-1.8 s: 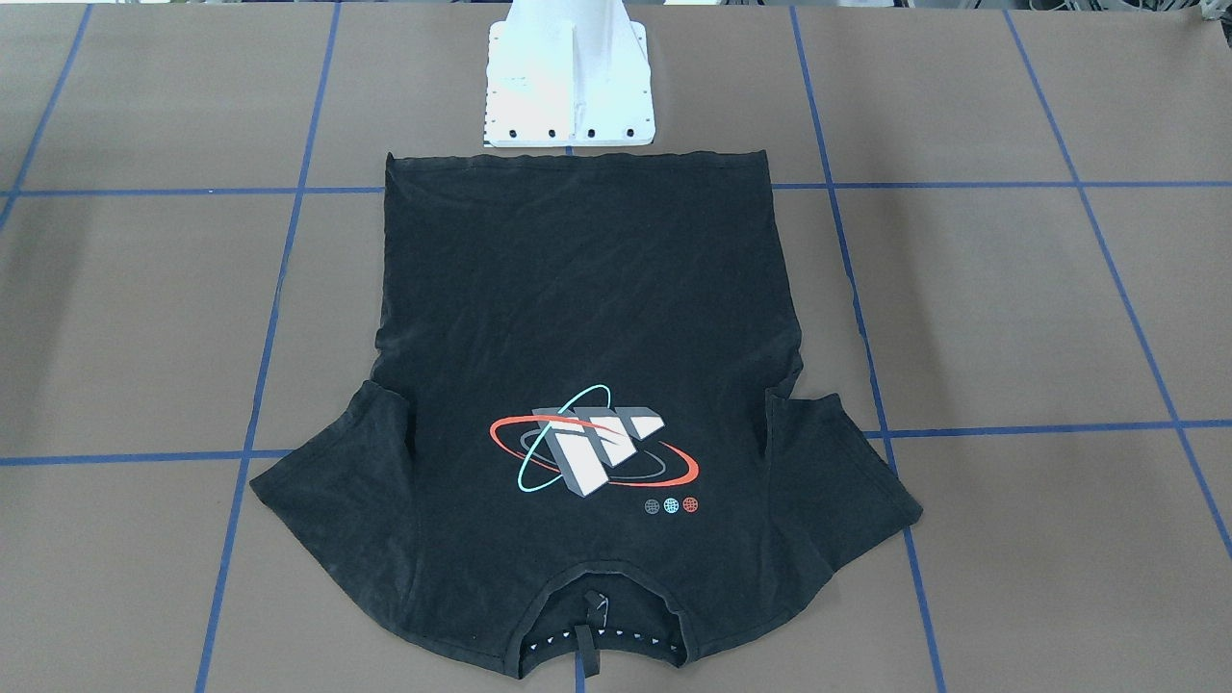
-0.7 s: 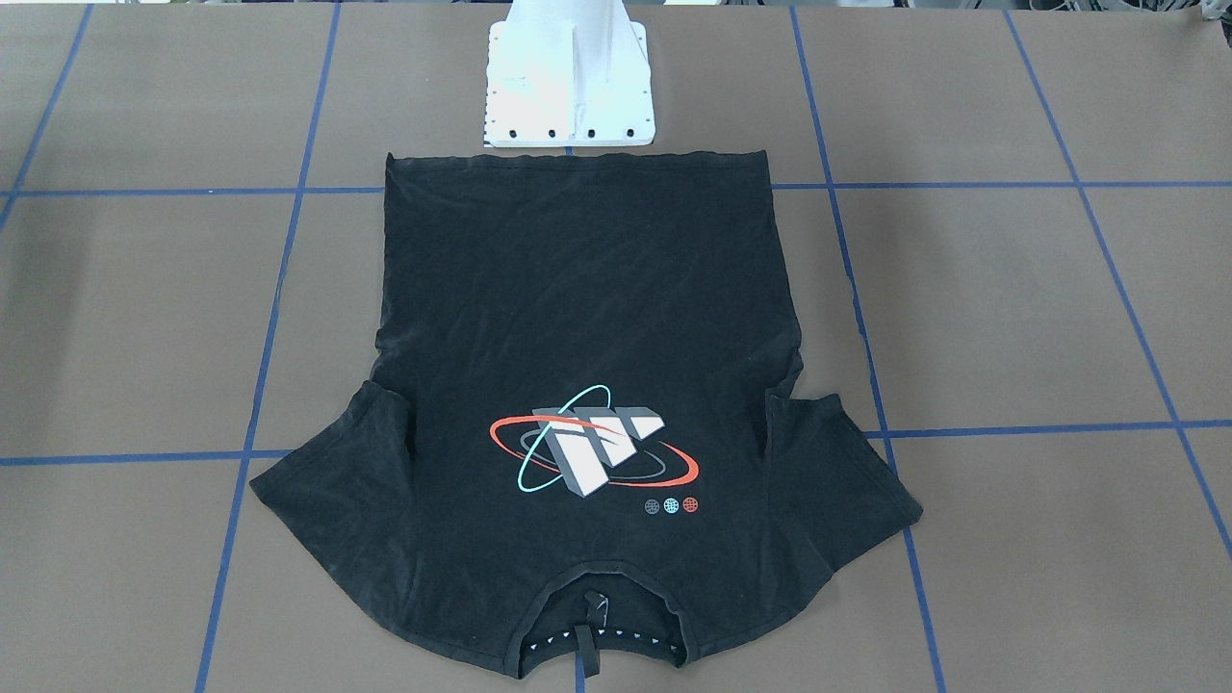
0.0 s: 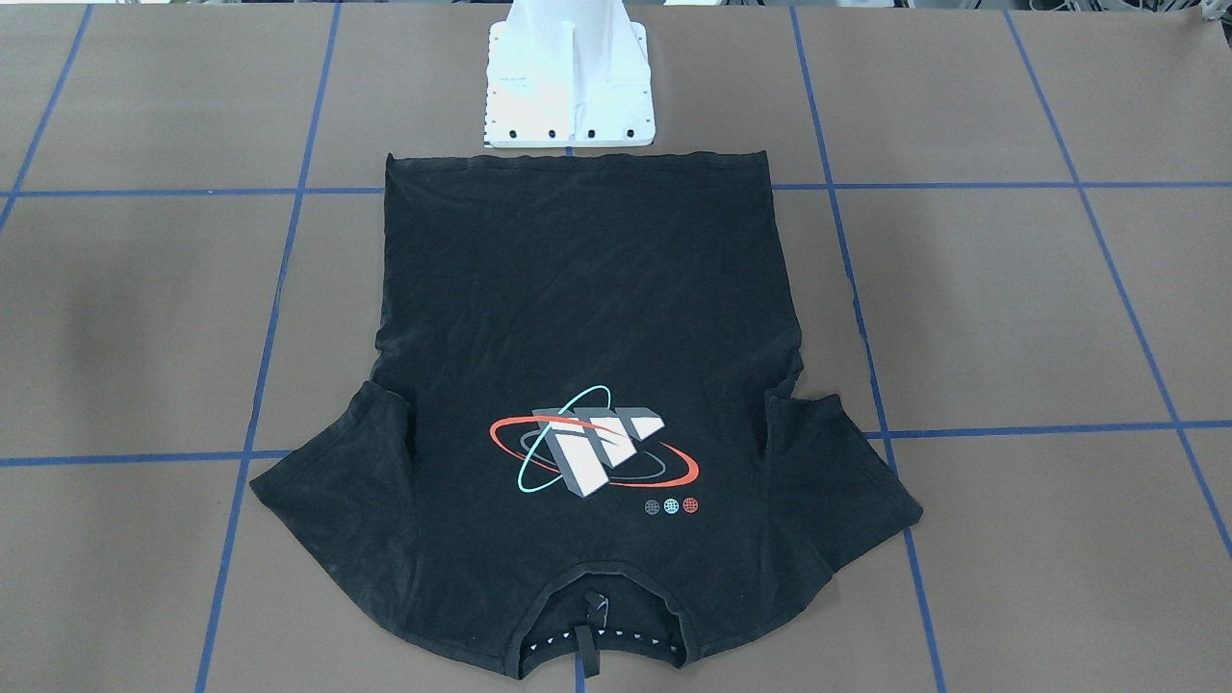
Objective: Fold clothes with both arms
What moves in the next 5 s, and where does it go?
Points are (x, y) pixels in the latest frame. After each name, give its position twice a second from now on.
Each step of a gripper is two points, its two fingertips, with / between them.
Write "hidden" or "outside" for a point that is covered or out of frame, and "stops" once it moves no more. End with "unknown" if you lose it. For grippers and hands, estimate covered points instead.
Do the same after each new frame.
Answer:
robot's left gripper: outside outside/(1170, 398) (1191, 443)/(1119, 429) stops
robot's right gripper: outside (147, 461)/(58, 485) (238, 500)/(163, 522) (294, 482)/(224, 506) (305, 474)/(242, 495) (296, 475)/(253, 488) (277, 481)/(269, 483) (257, 485)/(257, 485) (289, 471)/(289, 471) (405, 456)/(404, 456) (482, 502)/(482, 502)

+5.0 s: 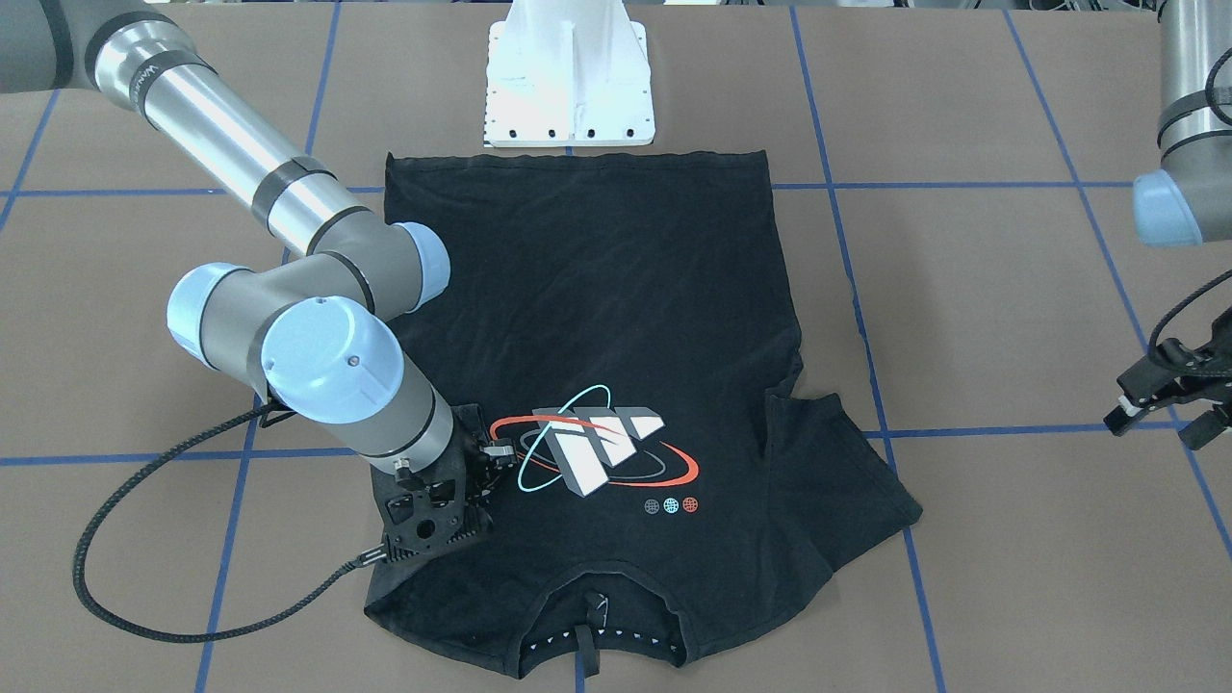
robot's left gripper: (1182, 443)/(1112, 429) (1182, 444)/(1112, 430) (1161, 449)/(1092, 436) (1049, 467)/(985, 457) (954, 514)/(892, 508) (944, 521)/(885, 519) (941, 522)/(887, 521) (924, 517)/(876, 516) stops
robot's right gripper: (481, 498)/(481, 498) (485, 524)/(483, 524) (535, 515)/(499, 522) (564, 504)/(482, 513) (550, 505)/(467, 513) stops

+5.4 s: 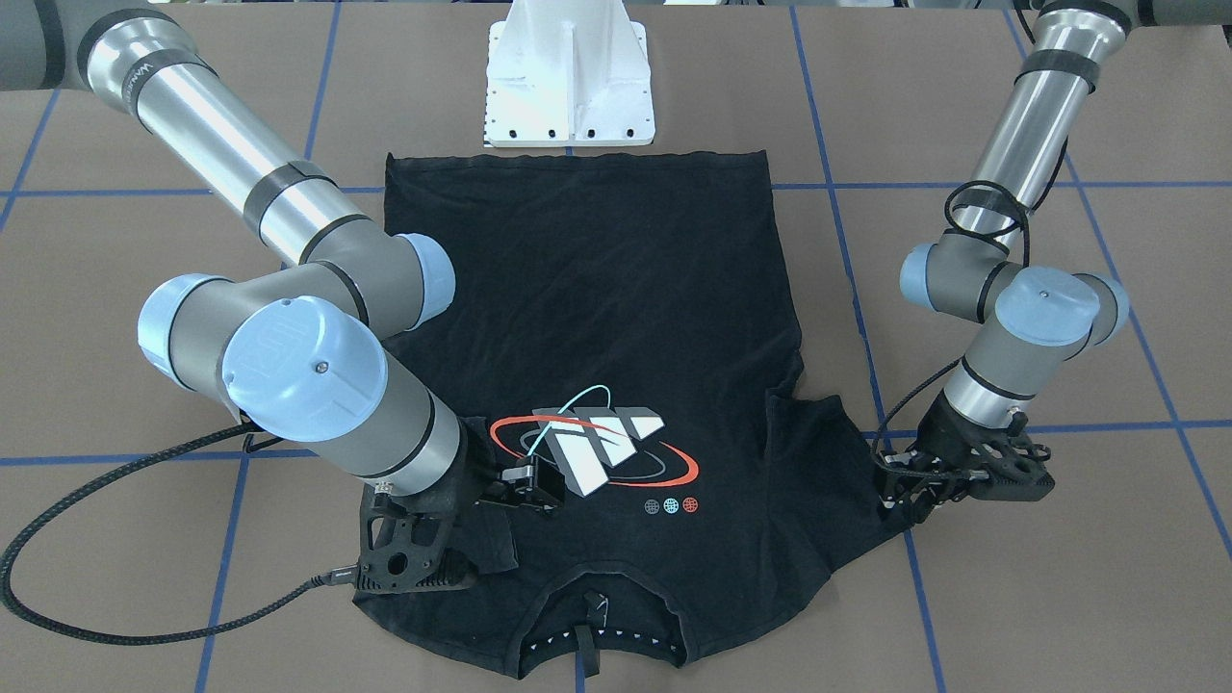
robot's left gripper: (913, 518)/(881, 517) (898, 519)/(896, 519) (904, 522)/(904, 522) (888, 505)/(888, 505) (802, 470)/(802, 470) (694, 478)/(694, 478) (666, 515)/(665, 515) (657, 521)/(657, 521) (662, 518)/(639, 523) (700, 471)/(638, 477) (802, 376)/(746, 373)
robot's right gripper: (548, 509)/(465, 516) (548, 509)/(465, 516) (551, 507)/(468, 513) (548, 507)/(466, 513) (512, 510)/(431, 516) (485, 512)/(406, 517) (470, 518)/(391, 521) (467, 519)/(387, 522) (465, 518)/(386, 521) (451, 482)/(374, 487) (386, 365)/(314, 369)

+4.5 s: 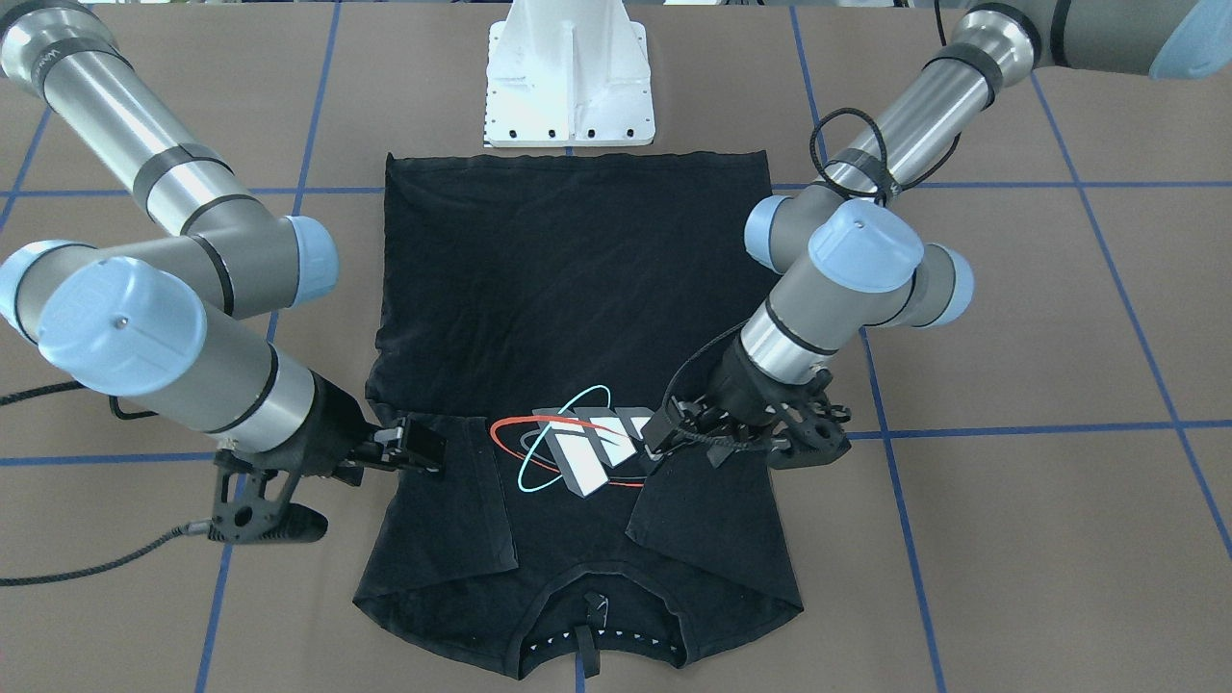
robot's left gripper: (707, 465)/(646, 470) (810, 366)/(755, 363) (889, 278)/(836, 266) (906, 255)/(852, 241) stops
robot's right gripper: (444, 474)/(368, 479) (382, 354)/(311, 358) (387, 244)/(323, 253) (425, 183)/(364, 192) (410, 162)/(351, 170) (415, 159)/(362, 167) (416, 153)/(373, 160) (411, 159)/(372, 164) (407, 164)/(374, 168) (407, 165)/(376, 169) (396, 167)/(394, 167)

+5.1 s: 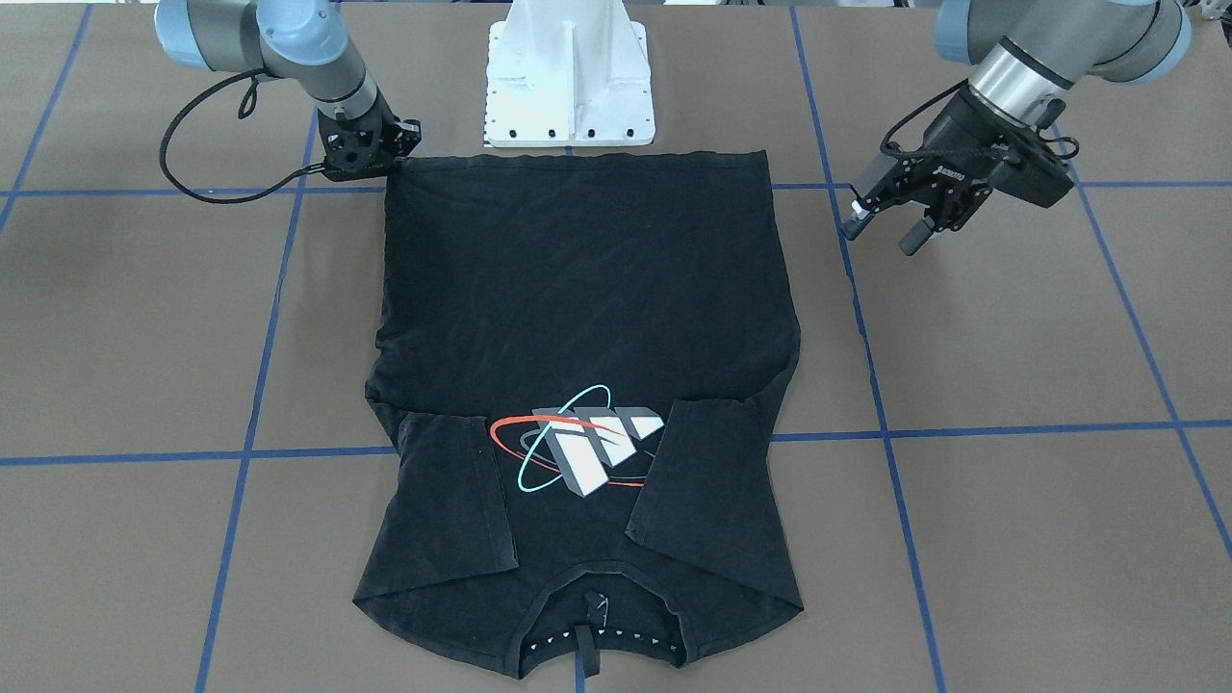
robot's left gripper: (901, 253)/(847, 238) (906, 249)/(853, 235) (890, 211)/(844, 198) (804, 167)/(764, 163) (776, 150)/(738, 150) (780, 155)/(741, 156) (772, 155)/(737, 156) stops
robot's right gripper: (396, 166)/(395, 166) (398, 159)/(397, 159) (403, 140)/(402, 141) (408, 122)/(407, 122) stops

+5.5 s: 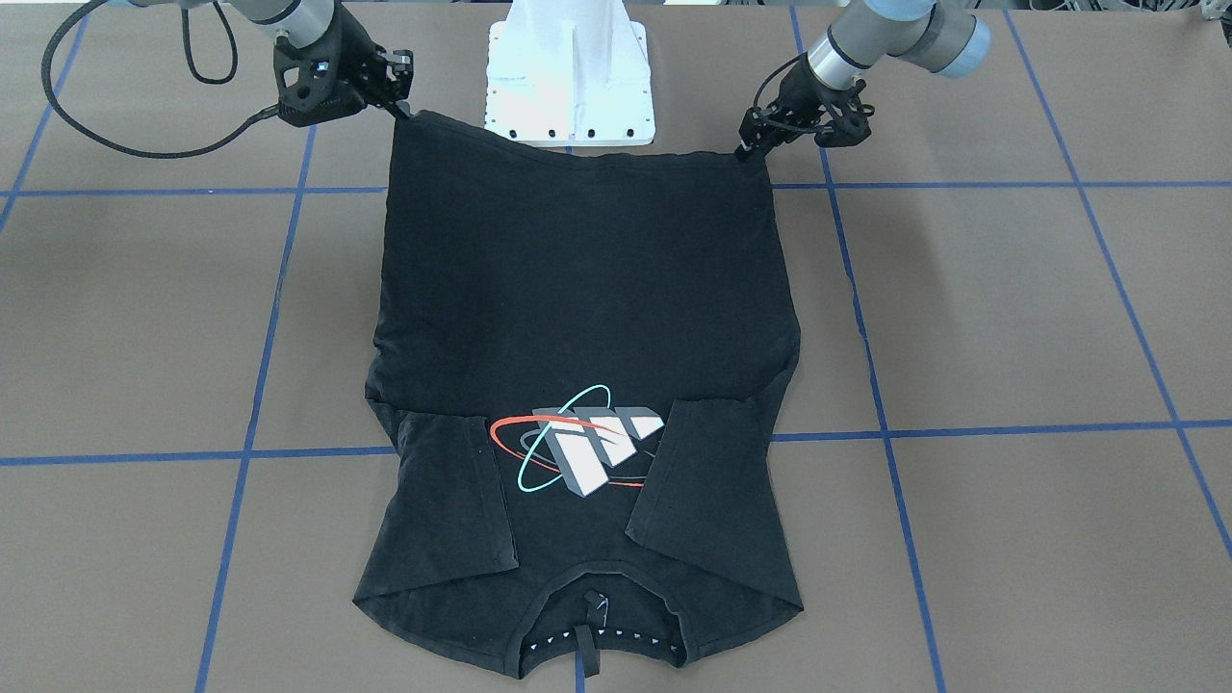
black T-shirt with logo: (581, 397) (580, 390) (580, 383) (572, 365) (563, 345) (557, 345) (558, 388) (559, 416) (560, 433) stops
robot's left gripper: (754, 158)/(735, 159) (744, 158)/(744, 158) (744, 130)/(743, 130) (745, 103)/(744, 103) (730, 64)/(729, 64) (744, 81)/(743, 80) (781, 163)/(780, 163) (787, 273)/(785, 273) (781, 319)/(780, 319) (798, 354)/(797, 354) (807, 377)/(806, 377)
robot's right gripper: (406, 115)/(405, 115) (406, 115)/(405, 115) (395, 96)/(393, 97) (362, 63)/(361, 63) (353, 68)/(351, 69) (335, 117)/(334, 117) (318, 211)/(317, 211) (324, 337)/(323, 337) (332, 418)/(331, 417) (311, 449)/(309, 448) (287, 469)/(285, 468)

